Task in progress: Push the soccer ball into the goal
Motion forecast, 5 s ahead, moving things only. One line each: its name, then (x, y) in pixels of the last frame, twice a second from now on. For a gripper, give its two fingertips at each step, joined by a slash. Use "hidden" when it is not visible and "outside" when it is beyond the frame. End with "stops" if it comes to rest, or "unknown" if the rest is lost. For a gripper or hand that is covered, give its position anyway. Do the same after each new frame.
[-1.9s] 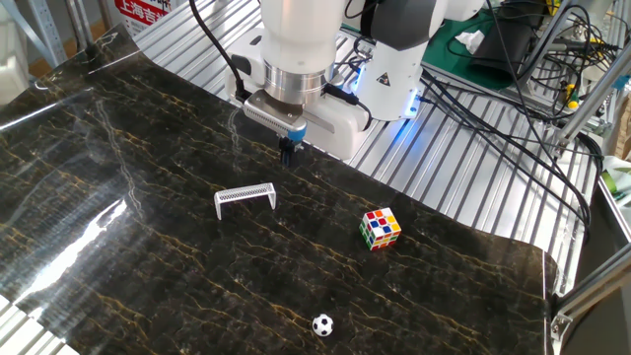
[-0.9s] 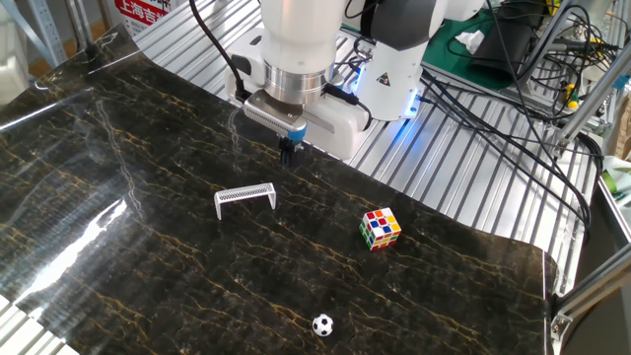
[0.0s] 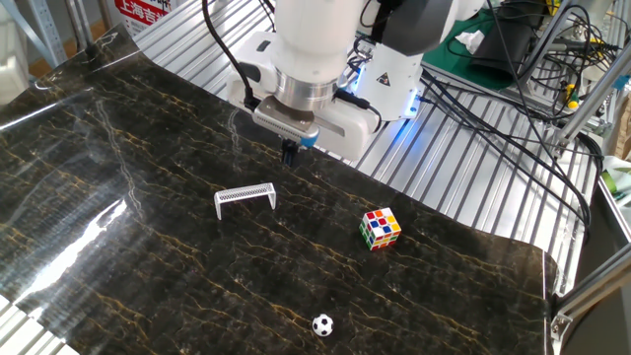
gripper: (288, 163)/(288, 163) (290, 170)/(290, 170) (291, 173)/(291, 173) (291, 173)/(291, 173) (291, 174)/(291, 174) (291, 176)/(291, 176) (291, 177)/(291, 177) (291, 179)/(291, 179) (291, 180)/(291, 180) (296, 187)/(296, 187) (301, 194)/(301, 194)

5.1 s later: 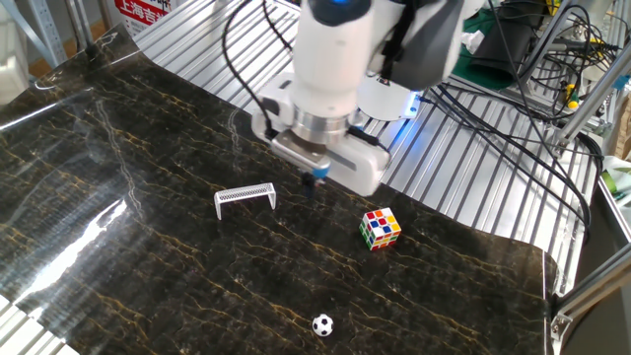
gripper: (311, 197)/(311, 197) (329, 195)/(329, 195) (332, 194)/(332, 194) (329, 196)/(329, 196) (330, 202)/(330, 202) (334, 214)/(334, 214) (335, 216)/(335, 216) (335, 215)/(335, 215) (336, 218)/(336, 218) (340, 229)/(340, 229) (347, 267)/(347, 267)

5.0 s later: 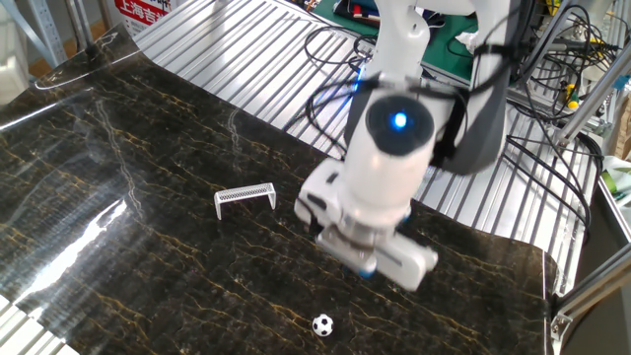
gripper: (347, 269)/(347, 269) (347, 304)/(347, 304) (347, 304)/(347, 304) (347, 304)/(347, 304) (353, 319)/(353, 319) (350, 333)/(350, 333) (347, 340)/(347, 340) (343, 348)/(343, 348) (338, 347)/(338, 347) (335, 345)/(335, 345) (329, 339)/(329, 339)

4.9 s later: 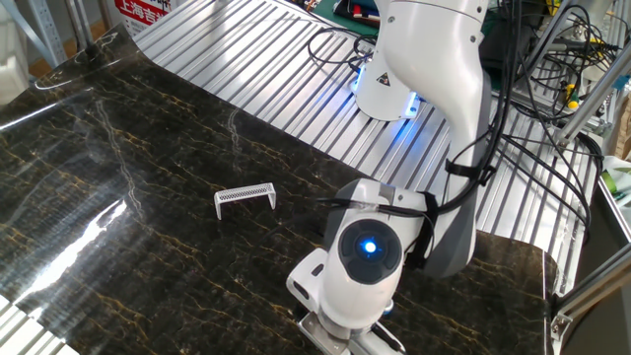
gripper: (333, 343)/(333, 343) (329, 336)/(329, 336) (331, 333)/(331, 333) (326, 339)/(326, 339) (306, 333)/(306, 333) (284, 315)/(284, 315) (279, 302)/(279, 302) (280, 303)/(280, 303) (279, 302)/(279, 302) (263, 288)/(263, 288) (267, 268)/(267, 268)

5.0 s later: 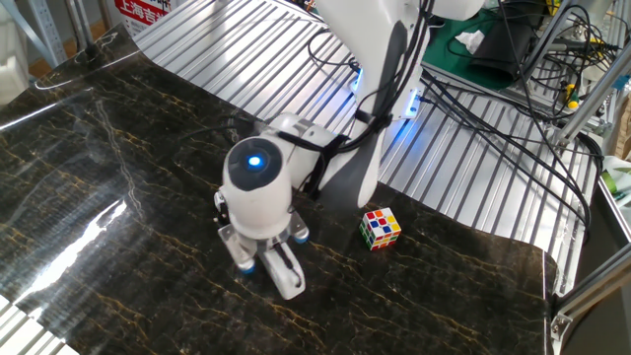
gripper: (267, 268)/(267, 268) (273, 268)/(273, 268) (273, 266)/(273, 266) (273, 259)/(273, 259) (273, 260)/(273, 260) (267, 265)/(267, 265) (261, 274)/(261, 274) (261, 273)/(261, 273) (257, 270)/(257, 270) (250, 267)/(250, 267) (250, 262)/(250, 262)

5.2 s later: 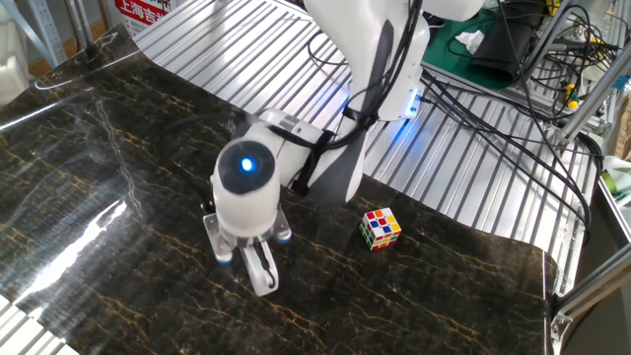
gripper: (248, 256)/(248, 256) (243, 247)/(243, 247) (241, 244)/(241, 244) (243, 248)/(243, 248) (249, 259)/(249, 259) (259, 265)/(259, 265) (259, 263)/(259, 263) (258, 259)/(258, 259) (257, 257)/(257, 257) (259, 258)/(259, 258) (260, 262)/(260, 262)

